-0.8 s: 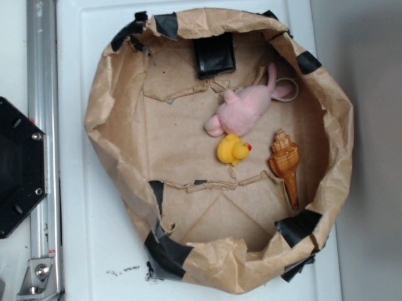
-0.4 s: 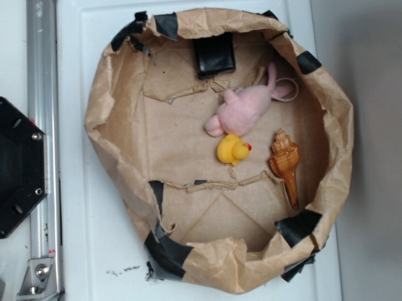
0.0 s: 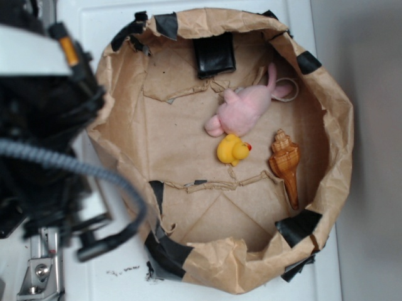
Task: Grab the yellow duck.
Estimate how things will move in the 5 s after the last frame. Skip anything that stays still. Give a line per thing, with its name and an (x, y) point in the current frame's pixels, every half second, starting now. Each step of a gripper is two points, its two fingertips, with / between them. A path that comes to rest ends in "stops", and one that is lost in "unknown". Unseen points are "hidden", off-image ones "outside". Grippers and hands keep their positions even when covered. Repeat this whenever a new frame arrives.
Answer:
brown spiral seashell: (285, 165) (285, 165) (285, 165) (285, 165) (285, 165) (286, 166) (292, 169) (297, 173) (298, 177) (296, 181) (295, 182)
black robot gripper: (66, 125)/(75, 185) (150, 118)/(158, 172) (205, 111)/(211, 161) (218, 107)/(220, 155) (232, 108)/(235, 156) (237, 110)/(238, 157) (241, 115)/(242, 162) (246, 120)/(246, 166) (247, 125)/(248, 172) (243, 130)/(246, 176) (242, 135)/(243, 181)

